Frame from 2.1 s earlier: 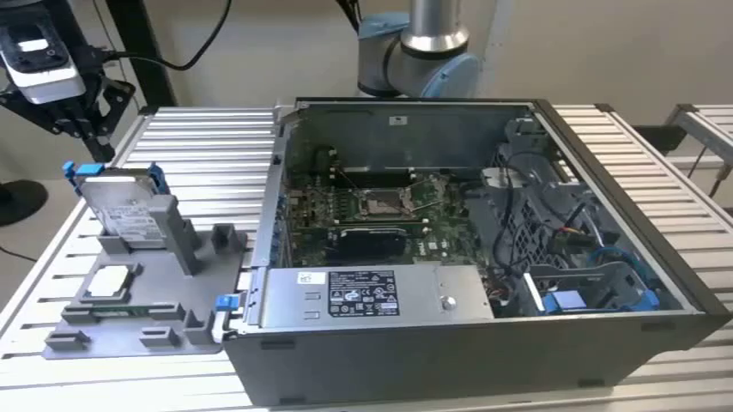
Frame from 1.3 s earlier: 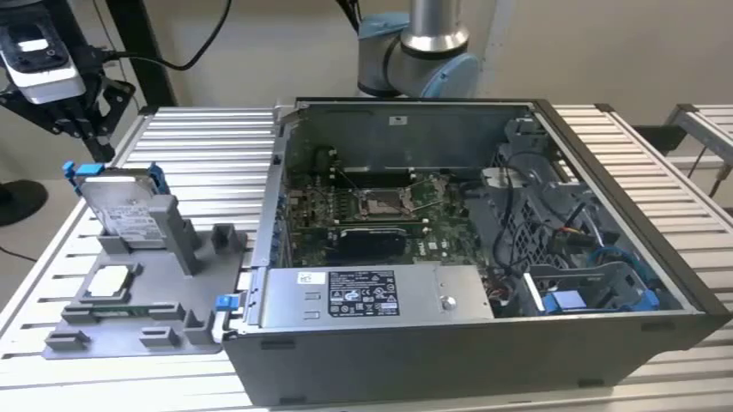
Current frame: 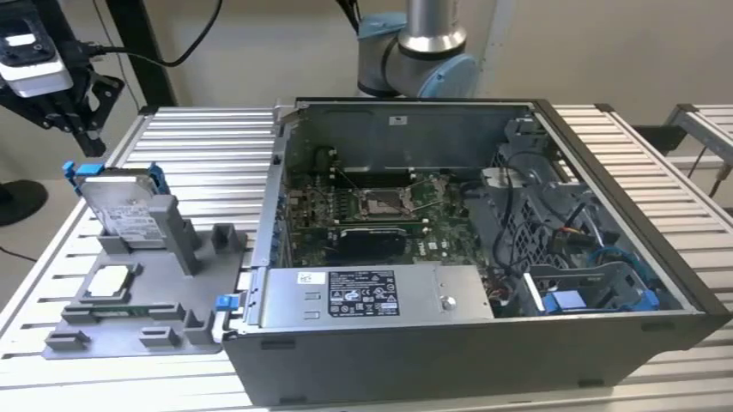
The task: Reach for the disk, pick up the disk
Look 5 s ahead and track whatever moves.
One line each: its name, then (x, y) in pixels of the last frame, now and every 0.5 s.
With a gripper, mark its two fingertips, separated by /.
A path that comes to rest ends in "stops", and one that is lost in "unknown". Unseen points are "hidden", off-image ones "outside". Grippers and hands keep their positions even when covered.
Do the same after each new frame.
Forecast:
black robot gripper: (93, 157)/(100, 156) (88, 156)/(95, 155) (83, 156)/(90, 154) (78, 155)/(85, 154) stops

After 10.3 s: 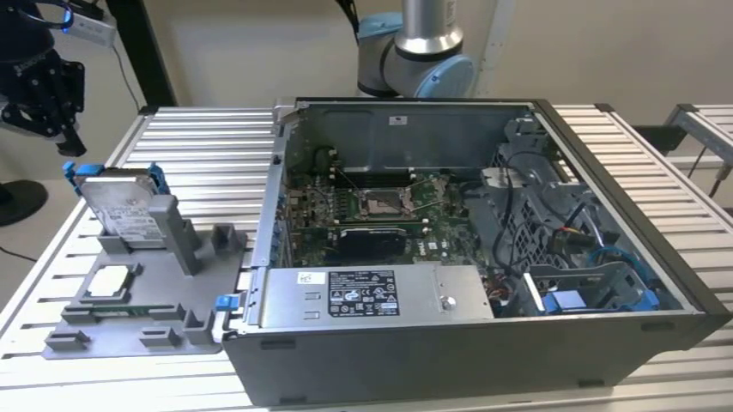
black robot gripper: (72, 157)/(77, 152) (68, 159)/(80, 148) (63, 162)/(83, 145) (59, 164)/(87, 141) (57, 165)/(88, 140) (61, 169)/(91, 144) (66, 175)/(95, 149) (72, 181)/(100, 155) (78, 186)/(104, 160) (82, 191)/(107, 166) (86, 197)/(111, 172)

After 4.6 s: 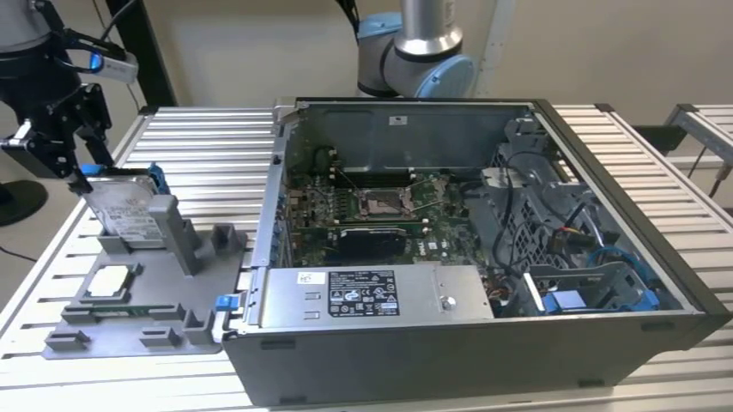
black robot gripper: (82, 192)/(108, 167) (87, 198)/(111, 173) (91, 203)/(114, 178) (94, 207)/(117, 182) (97, 211)/(120, 186) (100, 215)/(123, 190) (101, 217)/(124, 192) (102, 218)/(125, 193) (103, 218)/(124, 195) (106, 214)/(118, 200) (107, 213)/(117, 201)

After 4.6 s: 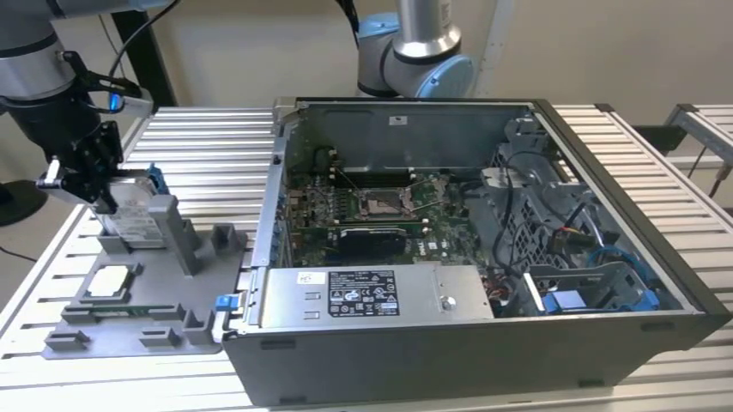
hard disk in blue caddy: (132, 209) (132, 209) (132, 209) (131, 209) (130, 206) (127, 201) (124, 194) (121, 188) (118, 181) (114, 174) (110, 165)
black robot gripper: (107, 213)/(117, 201) (107, 213)/(117, 201) (107, 213)/(117, 201) (106, 212)/(116, 201) (105, 210)/(115, 198) (101, 204)/(111, 192) (97, 197)/(107, 185) (92, 191)/(104, 180) (88, 184)/(99, 173) (83, 176)/(94, 165) (78, 168)/(89, 157)

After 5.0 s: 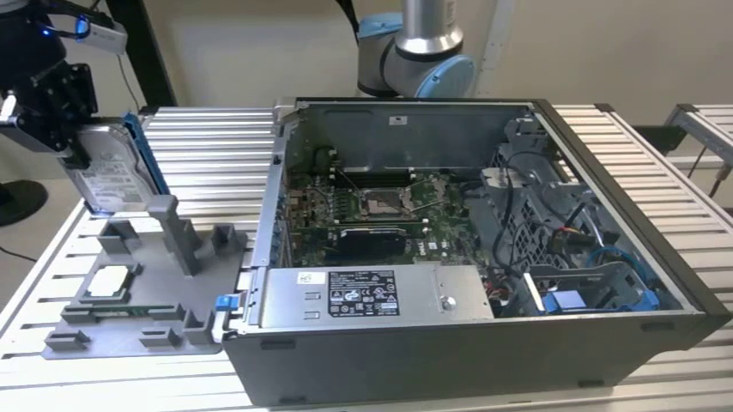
hard disk in blue caddy: (110, 165) (106, 156) (101, 146) (96, 135) (90, 125) (84, 112) (78, 99) (70, 82) (62, 65) (52, 46) (42, 25)
black robot gripper: (78, 168)/(89, 157) (72, 158)/(84, 147) (66, 148)/(78, 136) (58, 136)/(71, 125) (51, 126)/(64, 114) (43, 113)/(57, 102) (35, 100)/(48, 88) (24, 82)/(39, 72) (11, 62)/(27, 52) (3, 49)/(19, 40) outside

